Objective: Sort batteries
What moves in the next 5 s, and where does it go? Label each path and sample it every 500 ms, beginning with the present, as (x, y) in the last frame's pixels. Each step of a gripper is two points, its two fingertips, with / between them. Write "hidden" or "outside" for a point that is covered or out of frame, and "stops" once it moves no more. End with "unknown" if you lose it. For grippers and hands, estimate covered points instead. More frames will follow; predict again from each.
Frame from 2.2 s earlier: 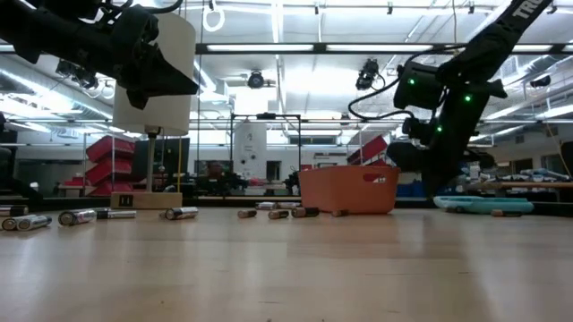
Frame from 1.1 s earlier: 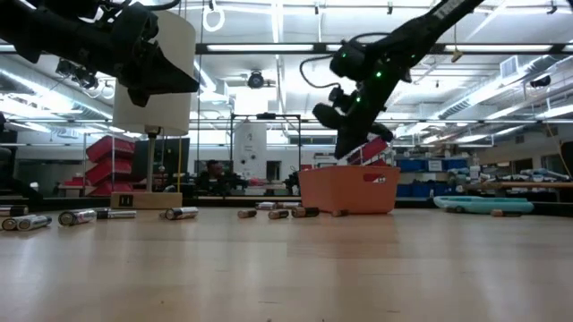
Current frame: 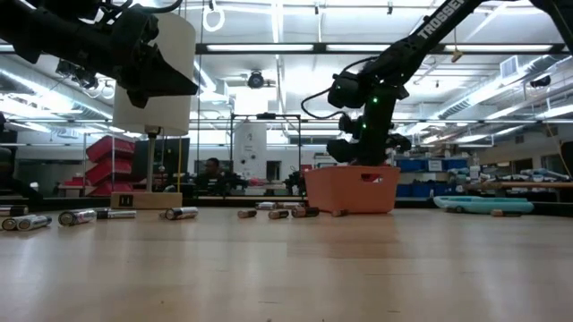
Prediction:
robot's right gripper: (365, 180)/(365, 180) (366, 159)/(366, 159) (339, 169)/(339, 169) (354, 179)/(354, 179) (363, 178)/(363, 178) (415, 158)/(415, 158) (450, 182)/(450, 182) (451, 198)/(451, 198) (447, 197)/(447, 197) (449, 190)/(449, 190) (455, 204)/(455, 204)

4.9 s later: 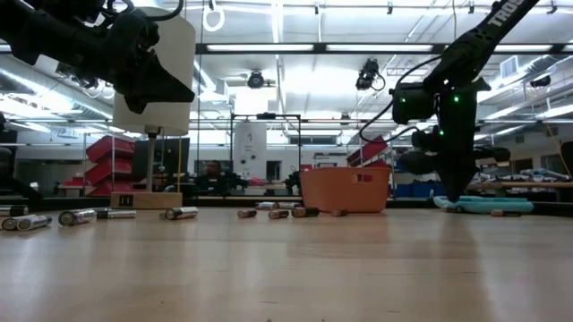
black and copper battery: (455, 209) (455, 209) (454, 209) (453, 209) (447, 209) (431, 189) (405, 156) (366, 136) (355, 162) hidden hidden
robot's right gripper: (454, 202)/(454, 202) (451, 205)/(454, 205) (444, 205)/(455, 204) (444, 212)/(455, 211) (445, 216)/(451, 215) (446, 210)/(448, 210) (410, 160)/(413, 161) (364, 140)/(365, 141) (356, 159)/(365, 163) (362, 159)/(365, 160) (355, 172)/(355, 172)

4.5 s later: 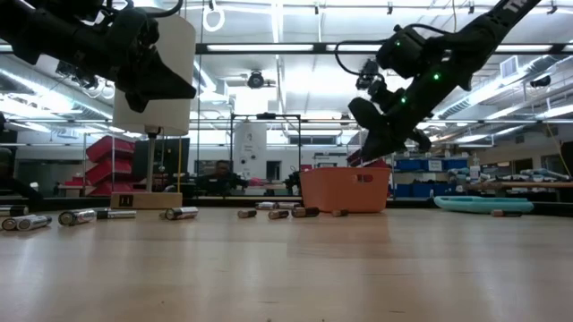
orange plastic basket: (346, 190) (346, 190) (347, 189) (352, 189) (358, 190) (358, 190) (358, 190) (358, 188) (354, 187) (348, 190) (348, 190)
robot's right gripper: (362, 159)/(365, 160) (355, 172)/(355, 172) (355, 185)/(355, 185) (370, 188)/(370, 188) (380, 185)/(380, 185) (353, 155)/(353, 155) (369, 161)/(370, 161) (385, 166)/(385, 166) (398, 174)/(398, 174) (376, 152)/(376, 152) (361, 183)/(361, 183)

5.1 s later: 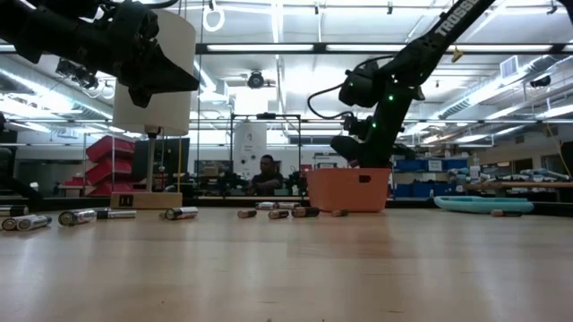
orange plastic basket: (348, 190) (357, 189) stops
robot's right gripper: (362, 186)/(362, 186) (380, 189)/(380, 189) (382, 185)/(382, 185) (389, 150)/(389, 150) (468, 154)/(468, 154) (517, 198)/(517, 198) (503, 204)/(503, 203) (500, 206)/(505, 201) (507, 210)/(509, 205) (504, 217)/(506, 212) (507, 222)/(517, 218)

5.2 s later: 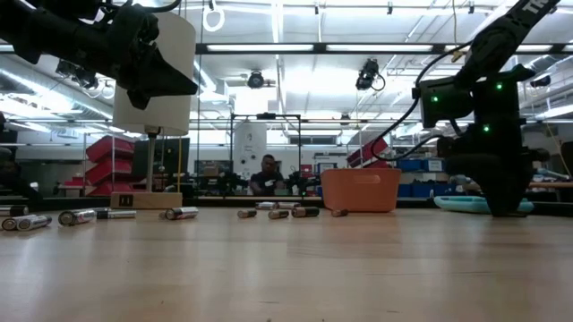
black and copper battery: (511, 214) (508, 215) (503, 210) (466, 187) (386, 137) (351, 116) (351, 143) hidden hidden hidden hidden
robot's left gripper: (196, 90)/(197, 88) (196, 90)/(197, 88) (196, 91)/(196, 89) (195, 94)/(195, 93) (195, 93)/(195, 91) (196, 92)/(196, 90) (197, 88)/(197, 86) (197, 88)/(197, 86) (197, 89)/(197, 87) (197, 88)/(197, 86) (217, 91)/(217, 89)
robot's right gripper: (508, 223)/(518, 220) (508, 223)/(512, 222) (508, 221)/(509, 220) (466, 193)/(466, 193) (368, 130)/(369, 130) (343, 107)/(344, 107) (349, 147)/(349, 147) (350, 181)/(351, 181) (350, 184)/(354, 184) (345, 166)/(351, 166) (330, 106)/(335, 107)

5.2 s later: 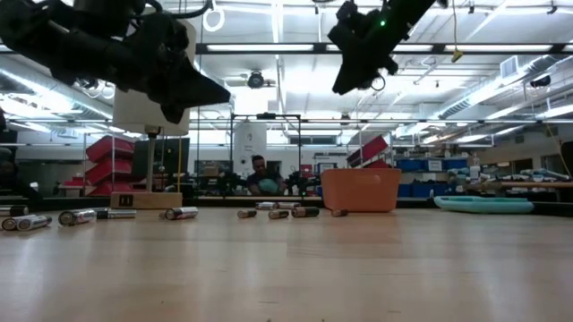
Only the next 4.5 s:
black and copper battery: (247, 214) (247, 214) (247, 214) (247, 214) (250, 214) (252, 214) (259, 201) (270, 182) (293, 106) (309, 80)
robot's left gripper: (230, 98)/(230, 96) (234, 150)/(234, 149) (240, 171)/(242, 169) (241, 195)/(245, 196) (243, 210)/(247, 210) (240, 215)/(243, 216) (242, 215)/(242, 215) (262, 181)/(262, 181) (284, 105)/(284, 104) (302, 83)/(302, 82)
robot's right gripper: (334, 92)/(339, 93) (333, 94)/(336, 95) (331, 108)/(334, 109) (330, 107)/(333, 108) (329, 106)/(332, 108) (328, 105)/(331, 107) (328, 105)/(331, 107) (324, 99)/(326, 100) (315, 80)/(316, 83) (311, 70)/(312, 74)

